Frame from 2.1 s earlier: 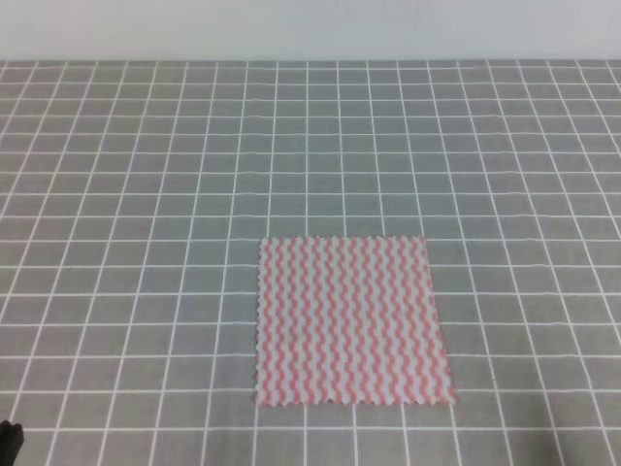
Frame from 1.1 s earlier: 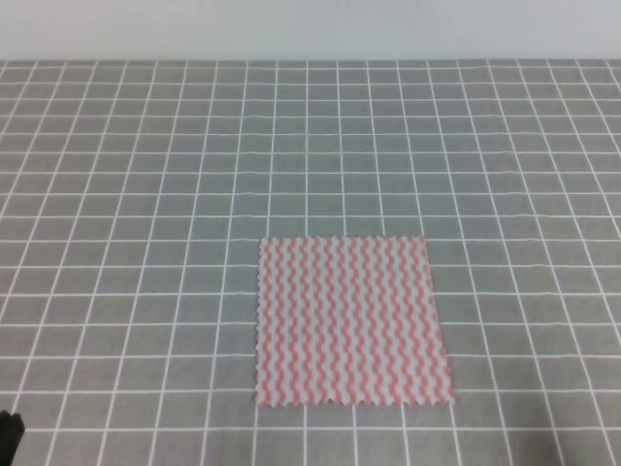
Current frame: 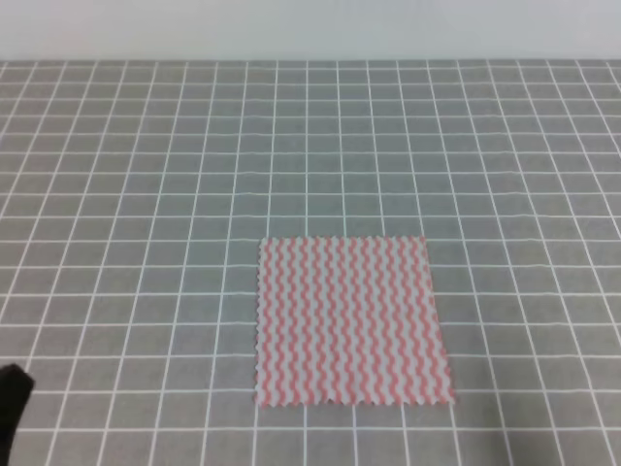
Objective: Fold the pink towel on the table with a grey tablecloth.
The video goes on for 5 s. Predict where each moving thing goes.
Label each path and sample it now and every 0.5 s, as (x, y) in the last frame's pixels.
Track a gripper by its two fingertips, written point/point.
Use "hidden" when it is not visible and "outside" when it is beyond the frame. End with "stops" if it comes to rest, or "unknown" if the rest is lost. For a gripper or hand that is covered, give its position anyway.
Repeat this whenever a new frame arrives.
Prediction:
pink and white zigzag towel: (349, 321) (349, 321) (349, 321) (349, 321) (349, 321) (349, 321) (349, 321) (346, 319) (342, 314) (338, 310) (338, 305)
left gripper: (29, 379)/(14, 367) (116, 361)/(109, 419) (163, 328)/(146, 383) (253, 325)/(233, 393) (252, 327)/(232, 397) (251, 329)/(231, 401) (251, 331)/(232, 403) (253, 337)/(232, 413) (256, 347)/(231, 432) (259, 357)/(231, 451) (261, 360)/(240, 435)
right gripper: outside outside (556, 346)/(555, 365) (440, 392)/(444, 416) (431, 366)/(436, 397) (419, 363)/(427, 397) (415, 362)/(426, 399) (409, 349)/(422, 384) (399, 325)/(415, 357) (389, 301)/(407, 330) (387, 287)/(406, 315)

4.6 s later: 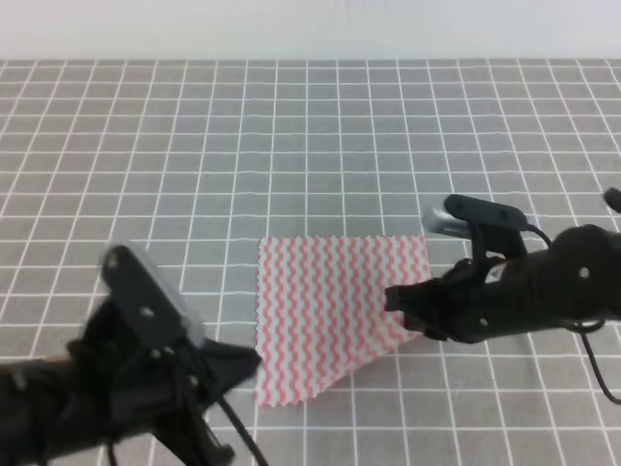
pink and white zigzag towel: (338, 309) (338, 304) (339, 300) (340, 297) (340, 296) (340, 296) (340, 295) (343, 291) (346, 286) (348, 282) (348, 279)
left gripper: (259, 359)/(231, 454) (261, 361)/(242, 430) (263, 362)/(253, 405) (269, 368)/(266, 395) (279, 372)/(278, 397) (279, 365)/(277, 387) (274, 361)/(270, 377) (268, 332)/(264, 348) (279, 303)/(277, 317) (285, 280)/(286, 293) (284, 270)/(285, 284)
right gripper: (387, 296)/(406, 324) (386, 285)/(406, 313) (386, 273)/(406, 302) (385, 267)/(406, 295) (385, 268)/(405, 296) (384, 269)/(405, 297) (384, 271)/(405, 299) (384, 270)/(405, 299) (397, 259)/(416, 289) (405, 250)/(424, 280) (402, 242)/(422, 272)

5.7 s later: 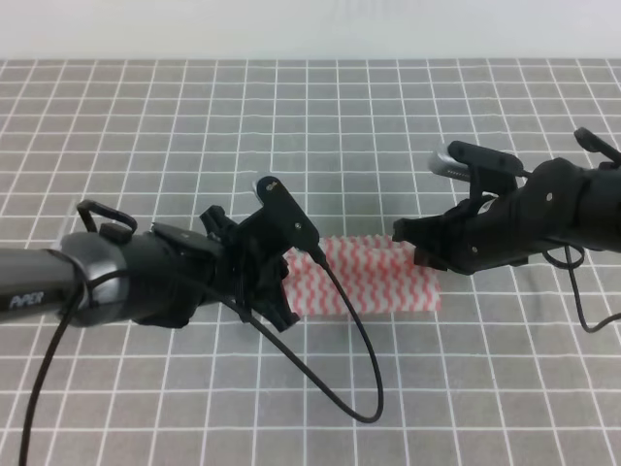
left gripper: (284, 260)/(285, 273) (282, 249)/(283, 261) (284, 254)/(285, 266) (284, 254)/(285, 266) (279, 255)/(284, 270) (273, 193)/(291, 228) (303, 228)/(322, 268) (310, 252)/(328, 294) (299, 244)/(320, 286) (286, 198)/(304, 229) (284, 229)/(299, 253)
right gripper: (395, 228)/(416, 259) (392, 218)/(412, 249) (398, 217)/(418, 250) (392, 220)/(413, 254) (388, 223)/(409, 258) (389, 223)/(409, 258) (388, 223)/(409, 258) (387, 222)/(405, 256) (382, 182)/(394, 216) (375, 201)/(393, 240) (360, 220)/(385, 258)

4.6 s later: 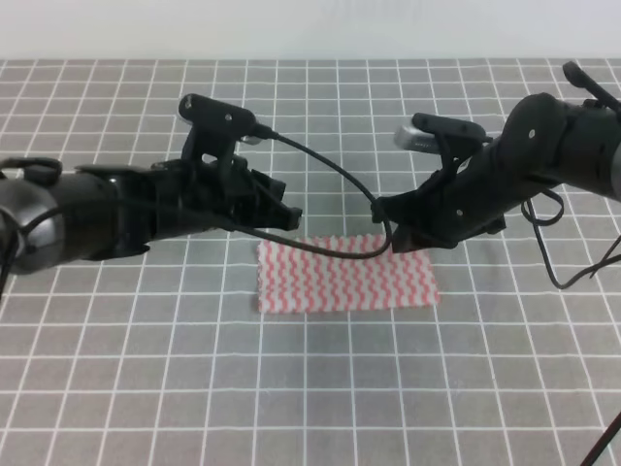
left gripper: (283, 187)/(300, 216) (284, 240)/(299, 262) (284, 226)/(300, 250) (297, 252)/(314, 282) (295, 252)/(311, 284) (278, 287)/(293, 314) (277, 277)/(292, 303) (282, 260)/(294, 282) (285, 262)/(291, 283) (287, 265)/(287, 284) (288, 266)/(285, 285)
right gripper: (374, 209)/(394, 249) (357, 223)/(382, 260) (359, 231)/(382, 269) (361, 246)/(385, 288) (362, 250)/(386, 292) (368, 258)/(394, 300) (370, 254)/(396, 295) (382, 260)/(409, 302) (386, 242)/(410, 284) (391, 224)/(410, 266) (395, 218)/(413, 262)

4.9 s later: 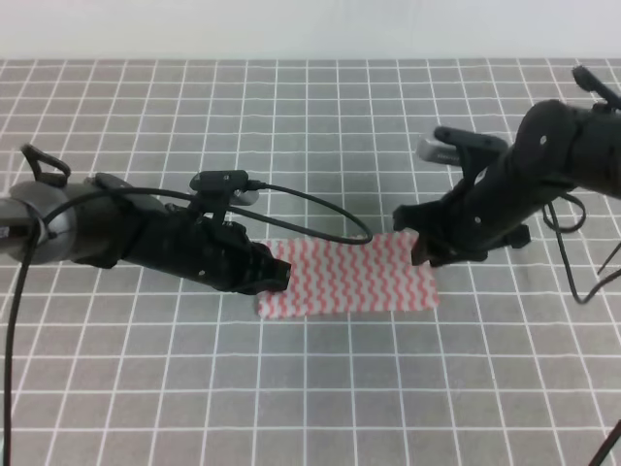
right gripper: (395, 217)/(413, 261) (397, 222)/(412, 266) (394, 225)/(408, 271) (393, 226)/(411, 274) (394, 222)/(415, 270) (396, 216)/(418, 263) (397, 211)/(419, 257) (396, 217)/(413, 261) (394, 221)/(411, 266) (394, 221)/(411, 268) (392, 224)/(411, 272)

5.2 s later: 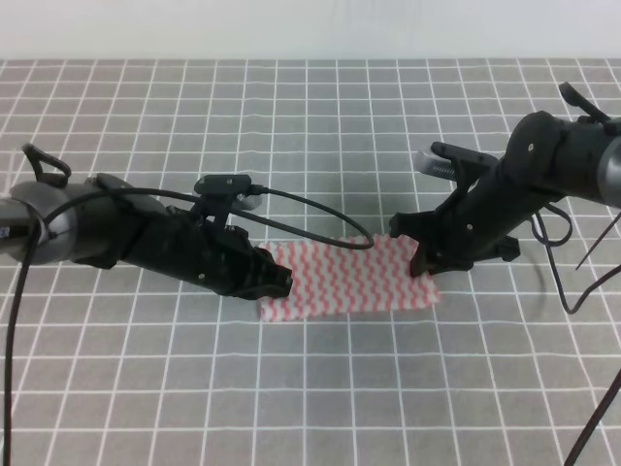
pink and white zigzag towel: (349, 277) (342, 275) (330, 274) (325, 275) (323, 275) (316, 277) (308, 278) (302, 279) stops
left gripper: (290, 272)/(288, 290) (290, 272)/(288, 290) (285, 265)/(283, 283) (264, 242)/(263, 256) (270, 256)/(268, 271) (264, 251)/(262, 265) (258, 247)/(256, 260) (253, 242)/(251, 255) (253, 240)/(251, 253) stops
right gripper: (391, 225)/(411, 274) (378, 209)/(392, 259) (357, 205)/(368, 255) (346, 208)/(356, 256) (340, 209)/(350, 258) (315, 214)/(327, 261) (291, 220)/(304, 264) (272, 225)/(285, 268) (271, 227)/(284, 270) (270, 229)/(284, 273) (269, 230)/(280, 276)

